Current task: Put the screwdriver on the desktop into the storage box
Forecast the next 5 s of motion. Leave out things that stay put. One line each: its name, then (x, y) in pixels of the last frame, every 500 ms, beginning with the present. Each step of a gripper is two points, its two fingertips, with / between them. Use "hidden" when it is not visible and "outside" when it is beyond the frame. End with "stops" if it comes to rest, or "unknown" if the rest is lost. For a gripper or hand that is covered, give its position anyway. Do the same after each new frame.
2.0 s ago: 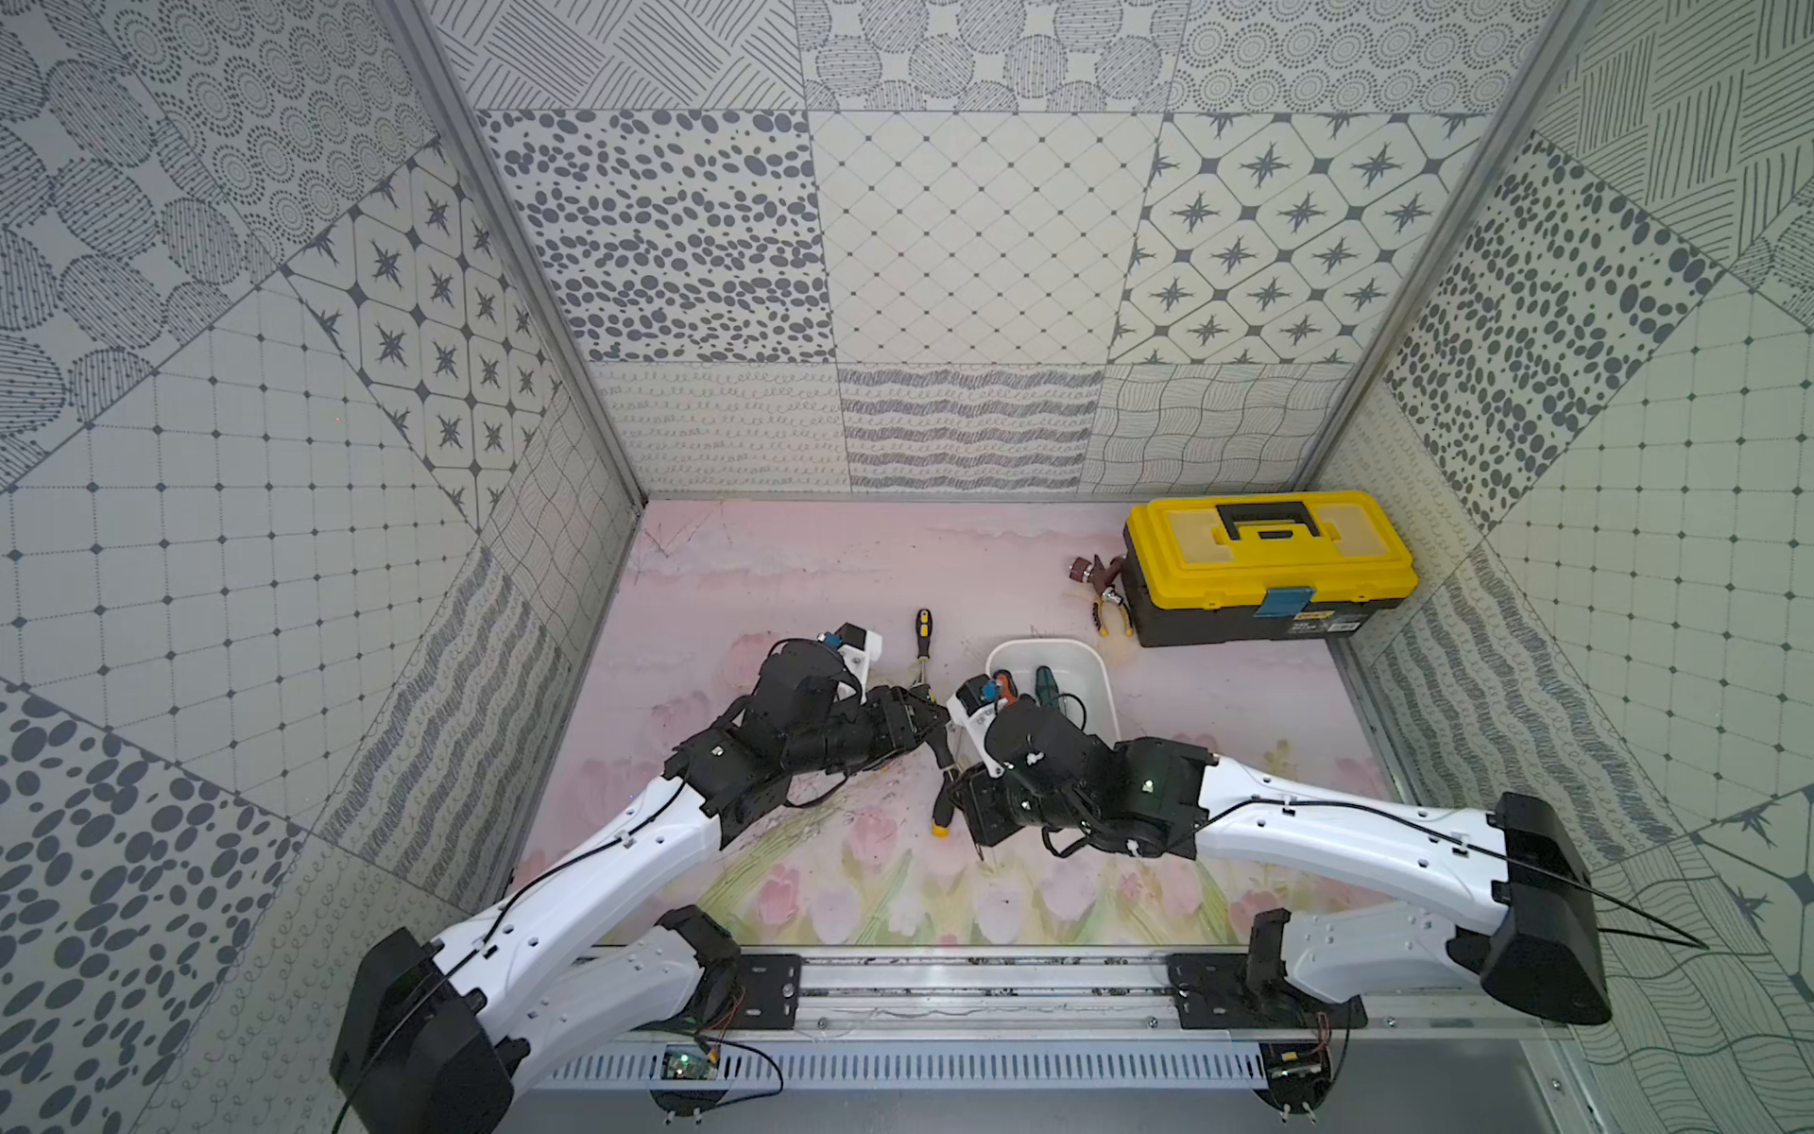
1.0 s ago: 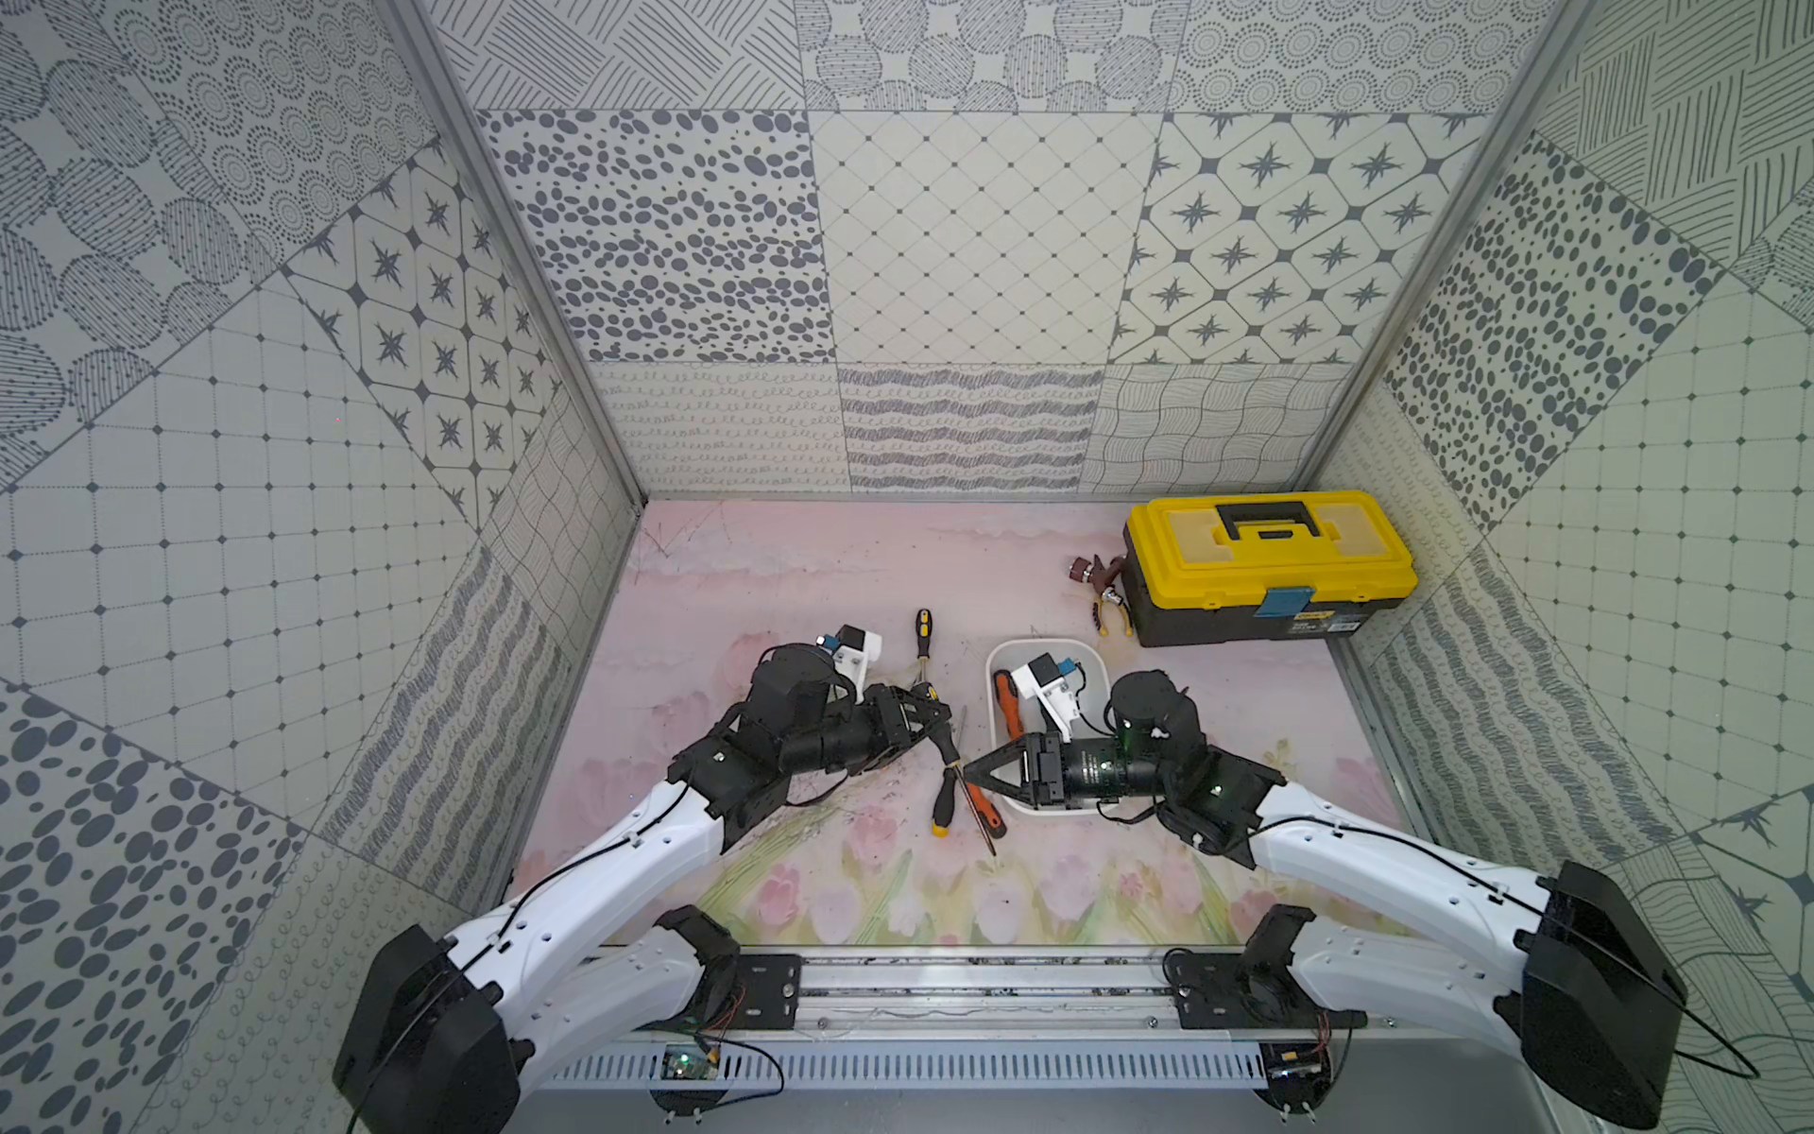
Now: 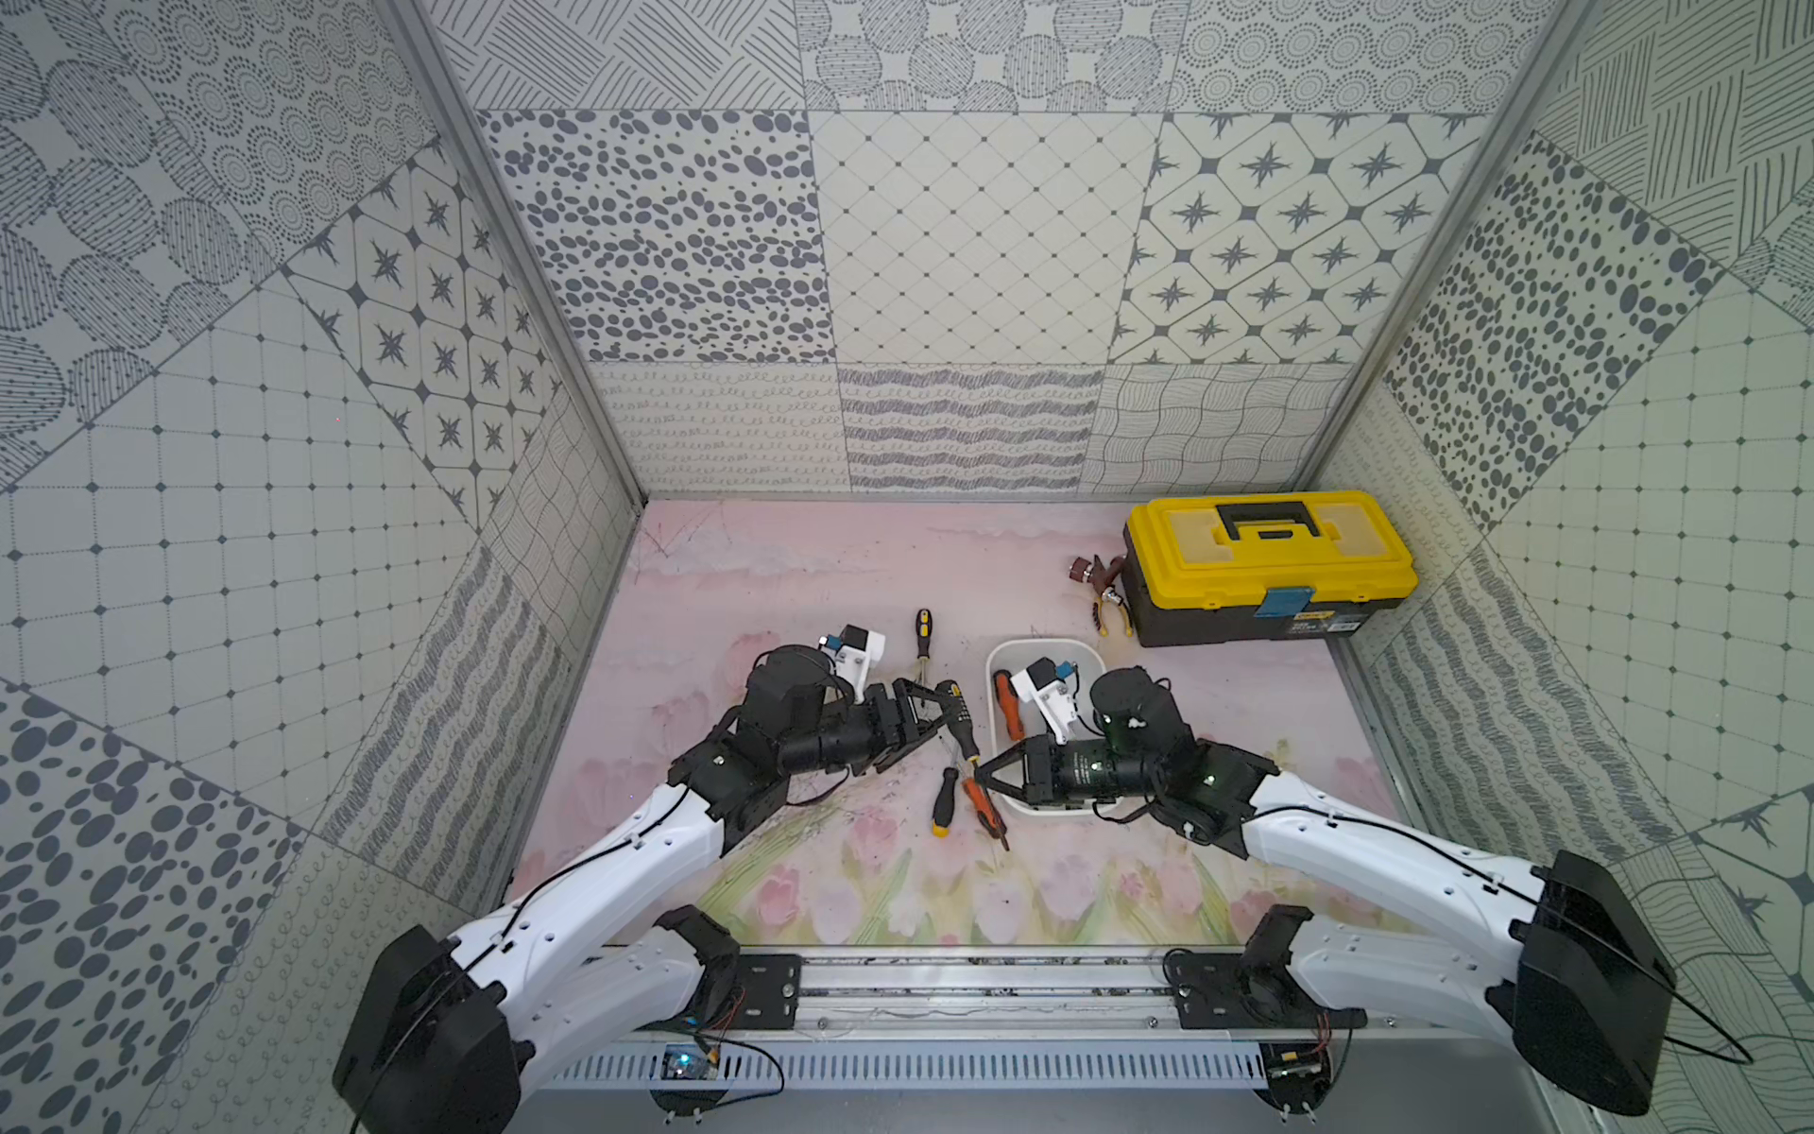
black and yellow screwdriver: (972, 754) (1031, 723) stops
black and yellow screwdriver: (921, 649) (921, 649) (921, 649) (921, 649) (921, 649) (921, 650) (921, 654) (919, 665) (917, 698) (922, 722) (925, 730)
robot's left gripper: (935, 728)/(960, 707) (913, 733)/(945, 714) (894, 730)/(929, 713) (906, 656)/(946, 643) (930, 620)/(966, 615) (911, 632)/(943, 633) (914, 630)/(929, 630) (911, 612)/(928, 607) (904, 694)/(916, 684) (921, 709)/(926, 699) (927, 697)/(930, 689)
robot's right gripper: (976, 775)/(979, 776) (1039, 748)/(1044, 749) (1034, 733)/(1062, 736) (1015, 737)/(1050, 737) (1032, 756)/(1064, 757) (1030, 760)/(1061, 761) (1030, 758)/(1059, 759) (1028, 758)/(1060, 759) (980, 745)/(1010, 744) (968, 746)/(987, 746) (963, 745)/(982, 747)

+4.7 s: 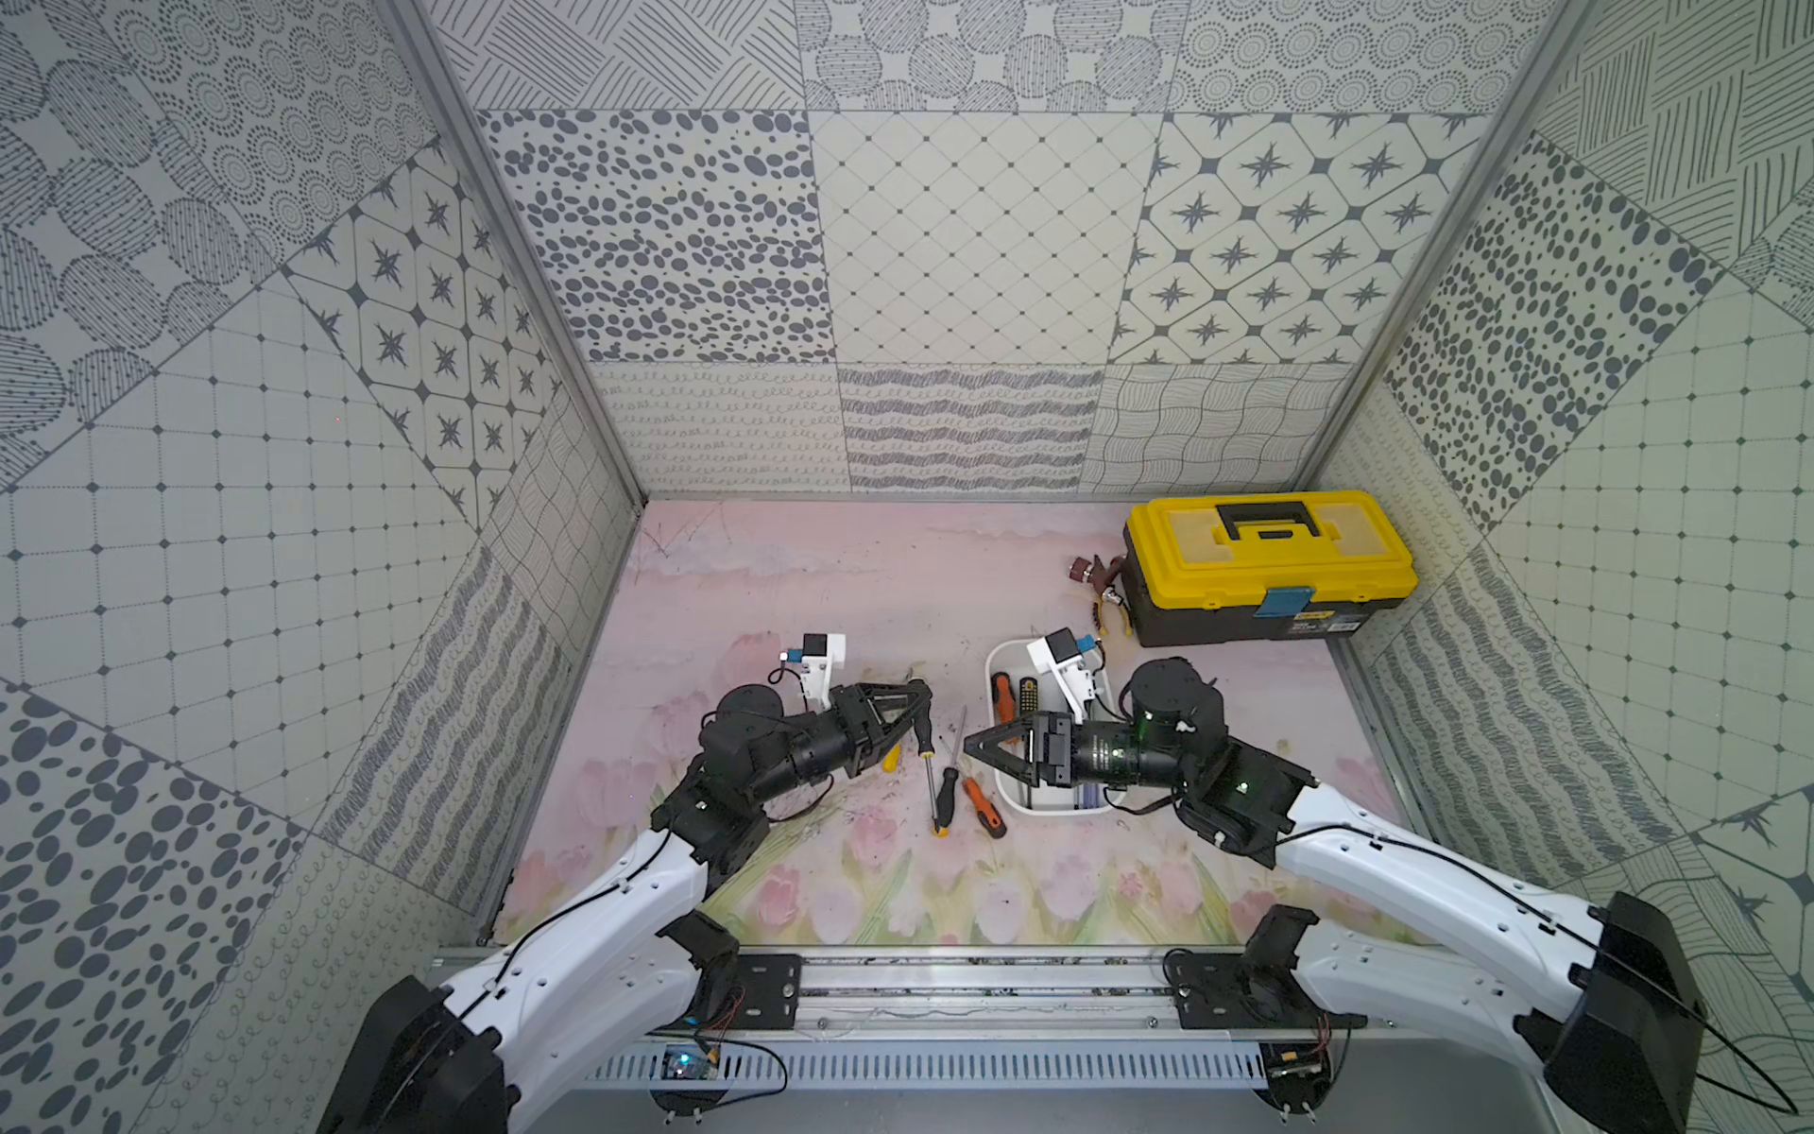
black and yellow screwdriver: (924, 731) (926, 729) (924, 730) (921, 731) (921, 731) (921, 731) (940, 722) (963, 710) (1043, 726) stops
robot's left gripper: (925, 702)/(928, 693) (928, 696)/(930, 687) (928, 697)/(930, 689) (925, 701)/(926, 692) (925, 700)/(926, 692) (925, 700)/(927, 692) (923, 698)/(925, 691) (913, 708)/(931, 681) (915, 730)/(940, 713) (911, 780)/(942, 769) (913, 745)/(938, 739)
robot's right gripper: (966, 744)/(984, 745) (963, 746)/(982, 747) (964, 752)/(982, 753) (965, 752)/(984, 754) (967, 754)/(985, 756) (940, 781)/(953, 779) (928, 777)/(930, 776) (963, 753)/(965, 753) (1044, 754)/(1049, 756) (1063, 736)/(1070, 737) (1041, 734)/(1067, 735)

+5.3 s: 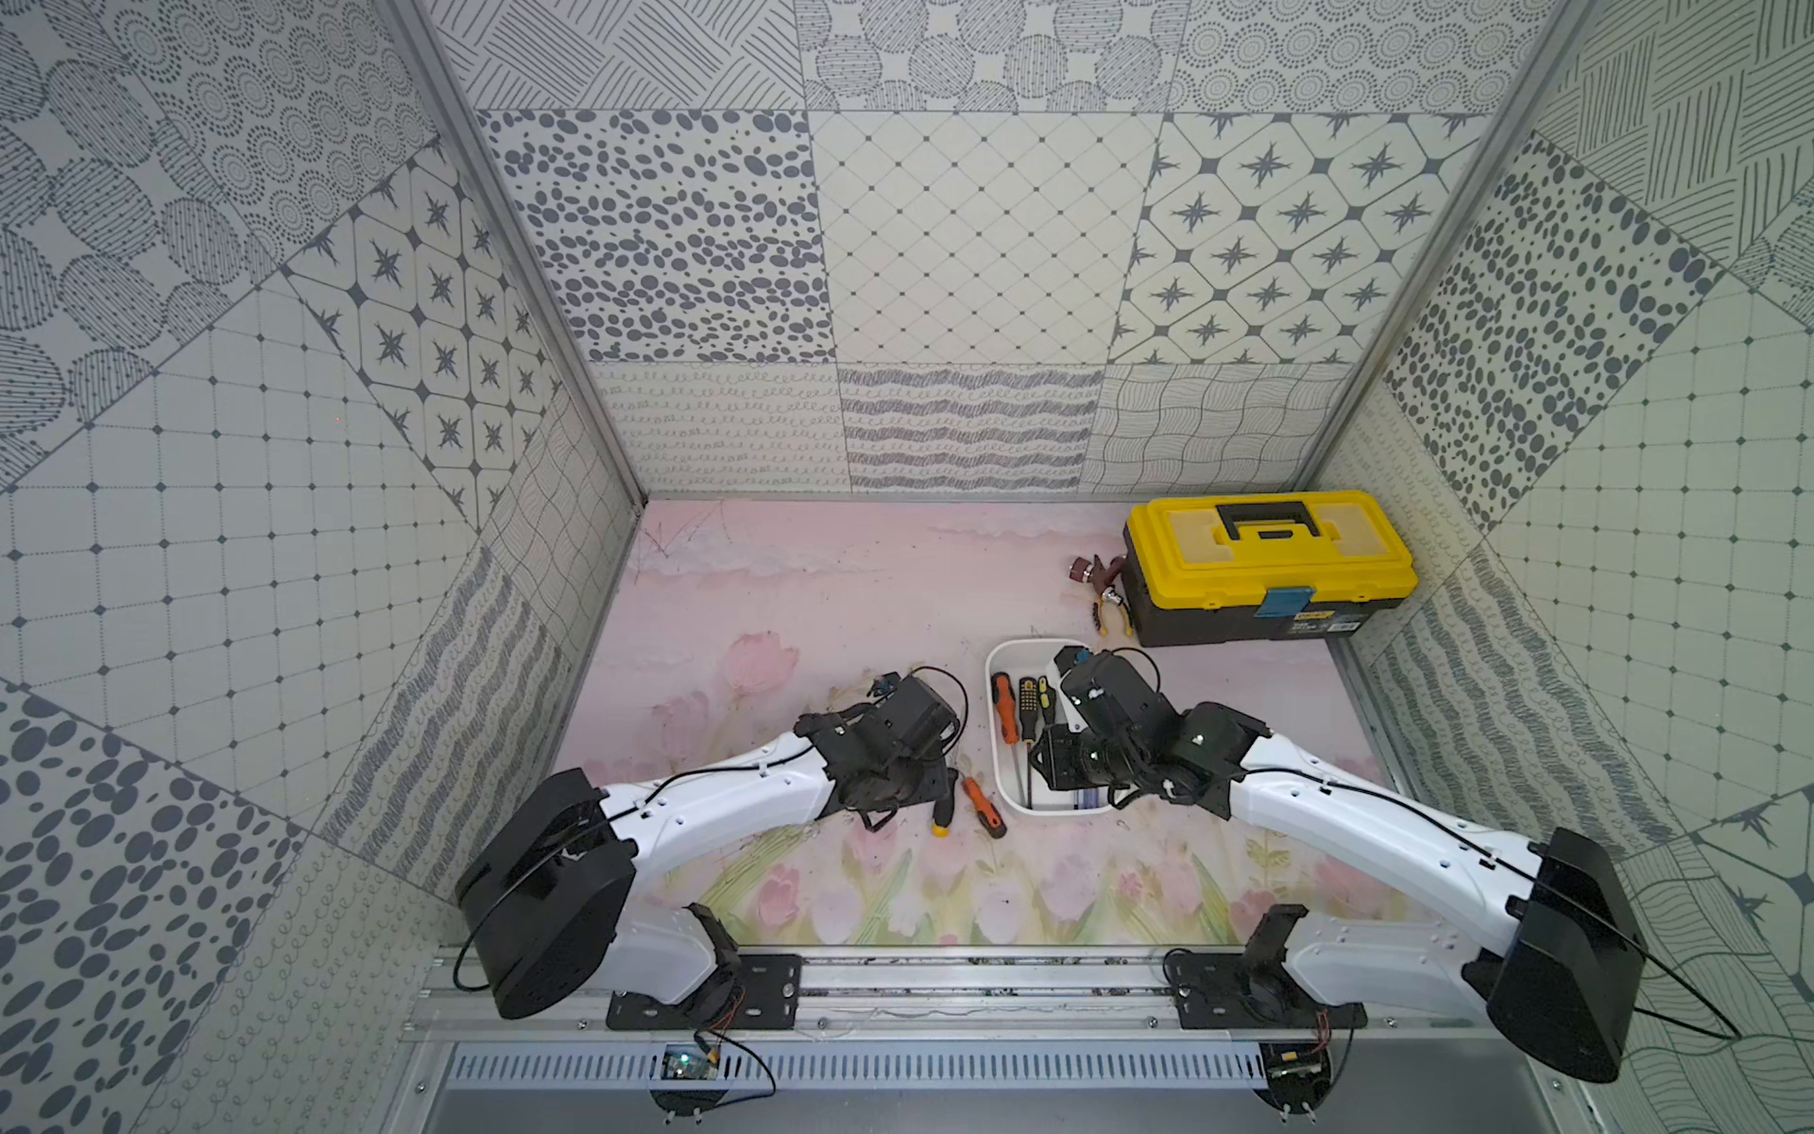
black screwdriver with orange cap: (947, 782) (947, 782) (944, 780) (937, 761) (971, 727) (980, 709) (981, 708) (980, 724) (977, 736) stops
robot's left gripper: (911, 783)/(945, 775) (921, 801)/(958, 795) (933, 787)/(950, 786) (924, 760)/(940, 757) (977, 734)/(985, 728) (992, 716)/(996, 712) (976, 713)/(996, 700) (977, 726)/(999, 715) (981, 725)/(991, 721) stops
robot's right gripper: (1032, 756)/(1048, 755) (1030, 764)/(1045, 763) (1022, 767)/(1037, 766) (990, 760)/(1020, 759) (982, 762)/(1005, 755) (982, 757)/(987, 755) (973, 758)/(989, 753) (977, 776)/(995, 768) (977, 784)/(995, 775) (999, 748)/(1025, 747) (978, 765)/(995, 766)

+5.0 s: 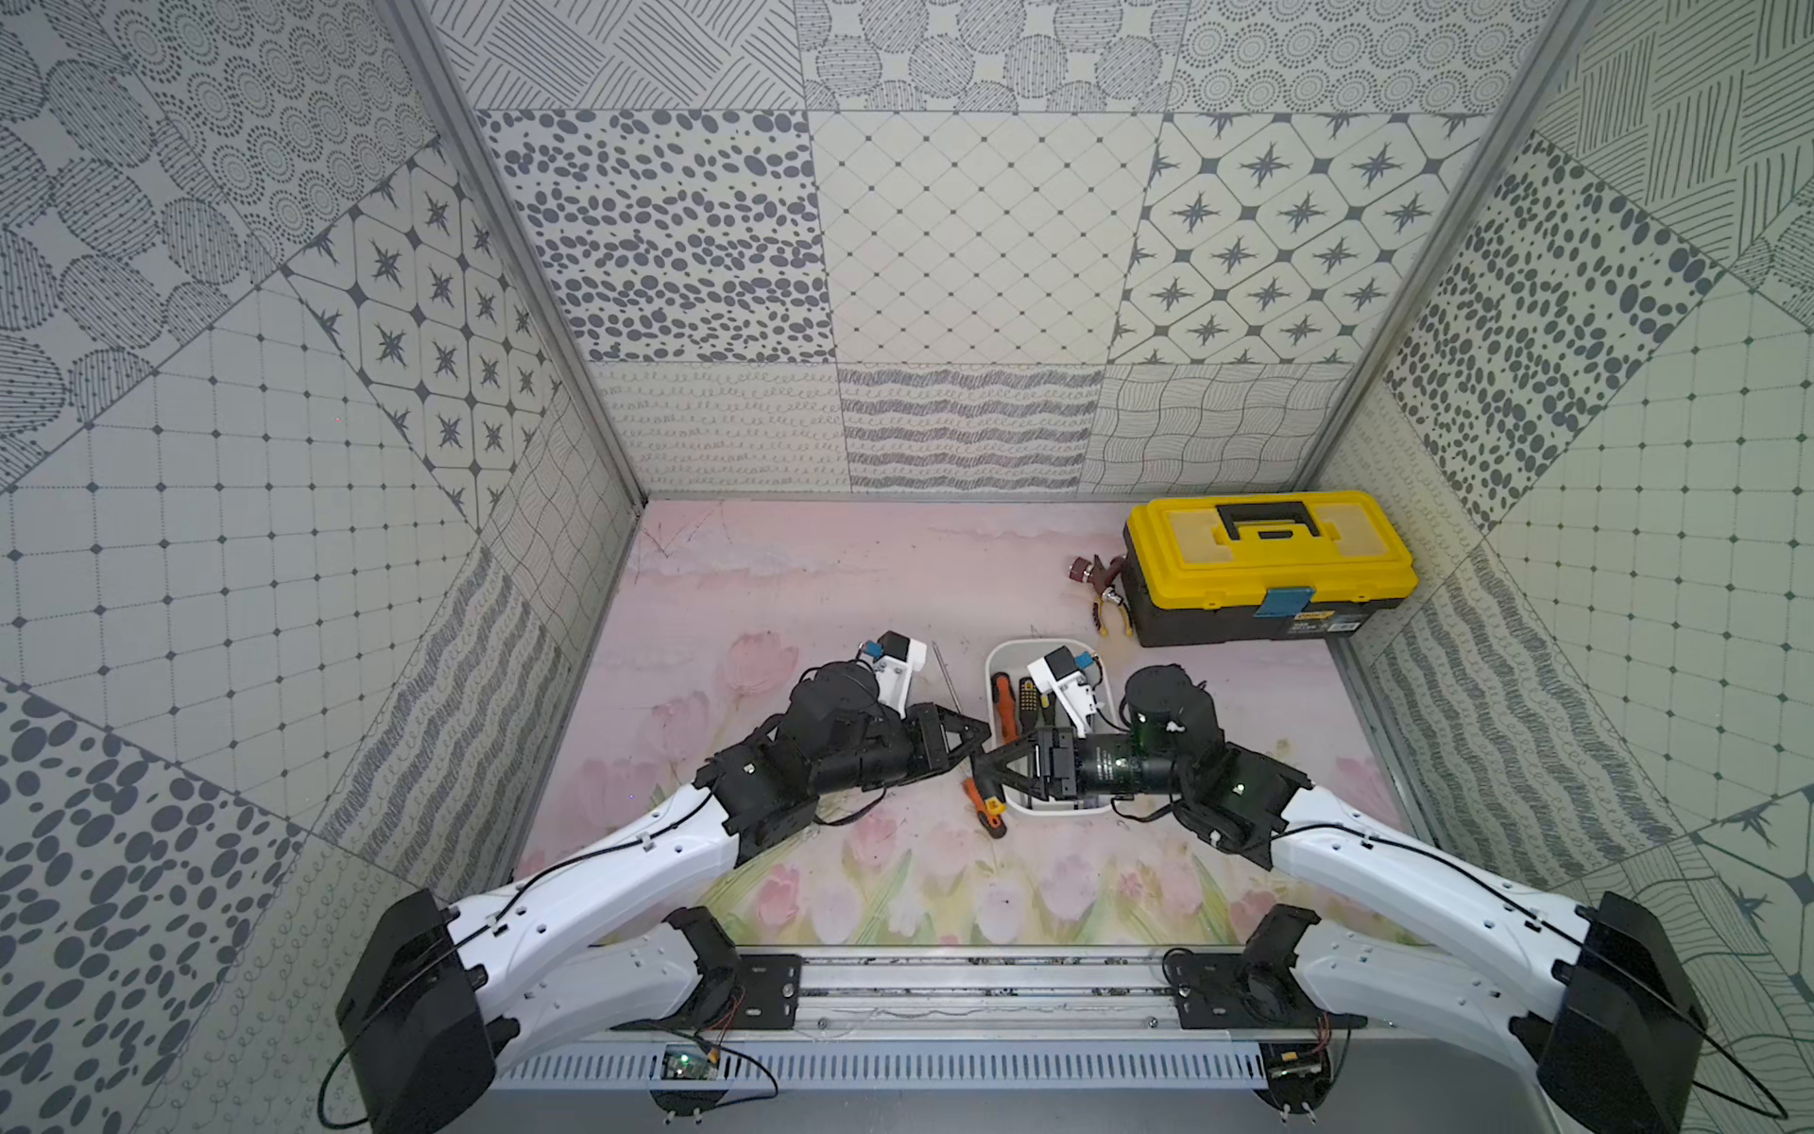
black screwdriver with orange cap: (975, 748) (975, 748) (998, 737) (1033, 732) (1038, 758) stops
robot's left gripper: (979, 734)/(988, 730) (980, 732)/(989, 728) (921, 731)/(965, 715) (867, 749)/(915, 733) (879, 744)/(919, 733) (916, 780)/(955, 767) (935, 805)/(971, 786) (959, 799)/(993, 778) (977, 789)/(984, 785) (957, 791)/(968, 786) (930, 803)/(950, 796)
robot's right gripper: (977, 765)/(993, 768) (980, 768)/(986, 769) (1001, 761)/(1013, 762) (1030, 749)/(1048, 751) (1024, 745)/(1065, 746) (1033, 755)/(1063, 754) stops

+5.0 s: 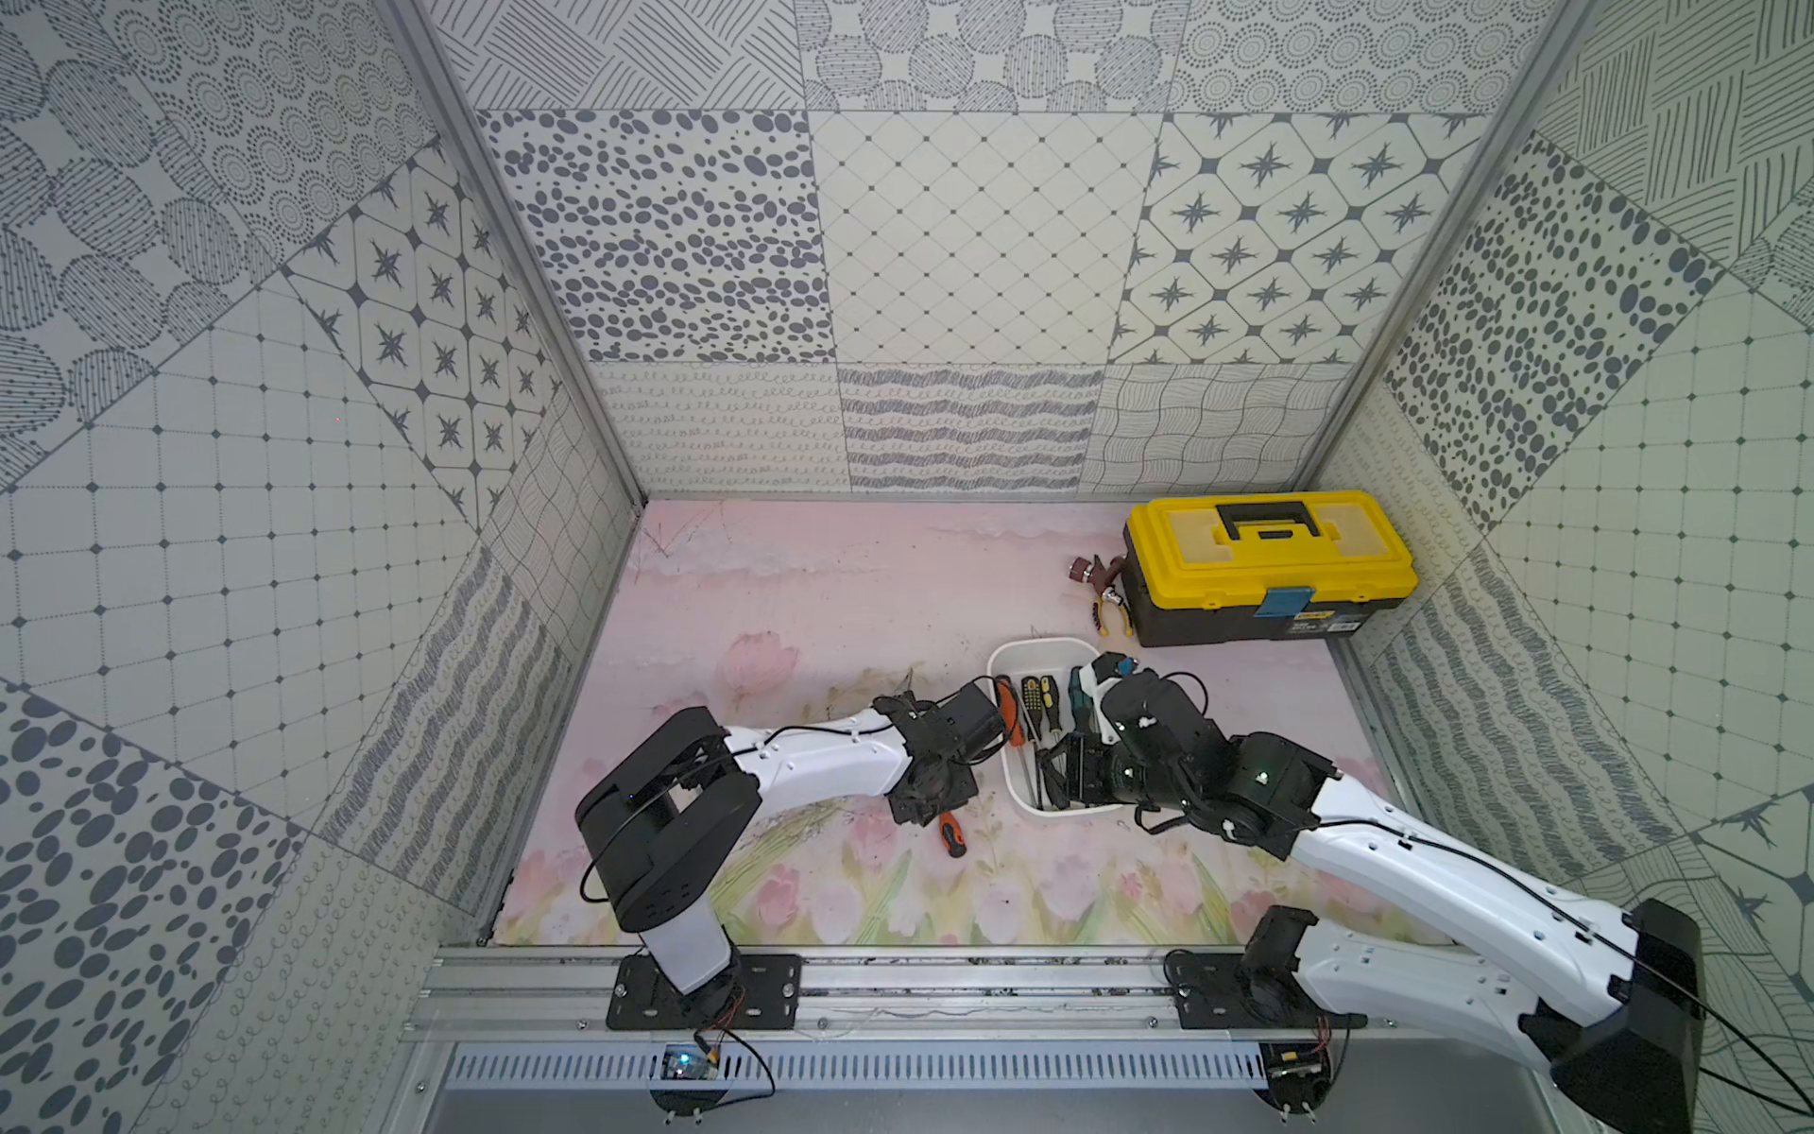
orange and black screwdriver: (944, 808) (936, 807) (943, 782) (967, 748) (995, 744) (994, 741) (988, 736) (981, 737) (1006, 734) (1009, 737) (988, 748)
robot's left gripper: (930, 803)/(950, 796) (930, 803)/(937, 801) (933, 764)/(945, 760) (965, 723)/(974, 719) (996, 714)/(1000, 710) (992, 717)/(995, 714) (983, 714)/(988, 710) (987, 724)/(1006, 718) (992, 736)/(1006, 733) (999, 738)/(1007, 736) (977, 743)/(985, 740)
robot's right gripper: (1042, 761)/(1069, 762) (1041, 761)/(1070, 763) (1032, 756)/(1068, 758) (997, 751)/(1026, 755) (988, 748)/(1005, 753) (967, 764)/(977, 763) (983, 766)/(988, 764) (975, 765)/(993, 760) (993, 767)/(1013, 762) (993, 771)/(1012, 766) (1000, 768)/(1025, 776)

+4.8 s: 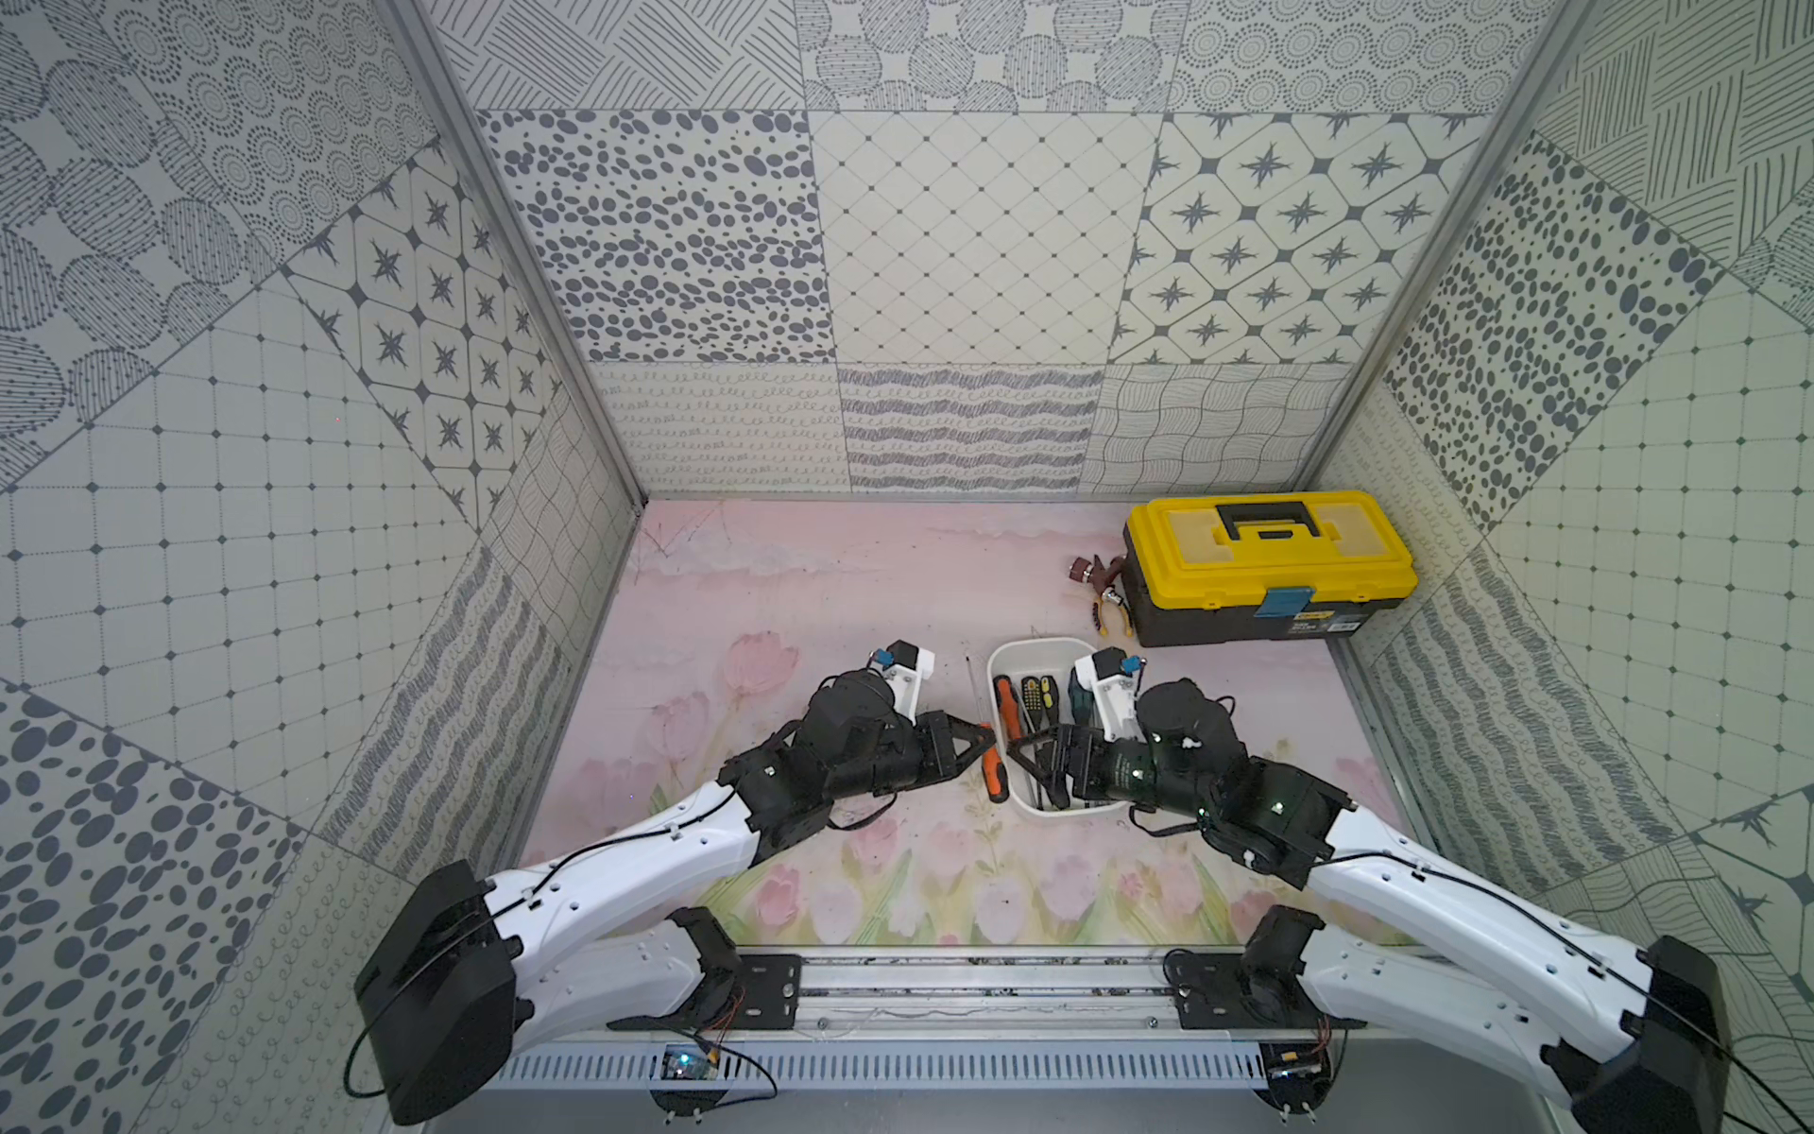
orange and black screwdriver: (989, 748) (985, 746) (985, 740) (984, 731) (1006, 708) (1057, 718) (1075, 746) stops
robot's left gripper: (985, 741)/(992, 738) (980, 741)/(986, 737) (983, 732)/(988, 729) (972, 729)/(982, 722) (936, 712)/(982, 693) (868, 737)/(924, 722) (875, 763)/(915, 755) (898, 726)/(930, 721) (862, 701)/(896, 694) (852, 723)/(878, 716) (845, 724)/(858, 720)
robot's right gripper: (1007, 750)/(1040, 754) (992, 766)/(1004, 771) (982, 771)/(994, 775) (976, 764)/(983, 765) (986, 741)/(996, 744) (1057, 741)/(1076, 746) (1060, 755)/(1103, 759) (1049, 766)/(1068, 766) stops

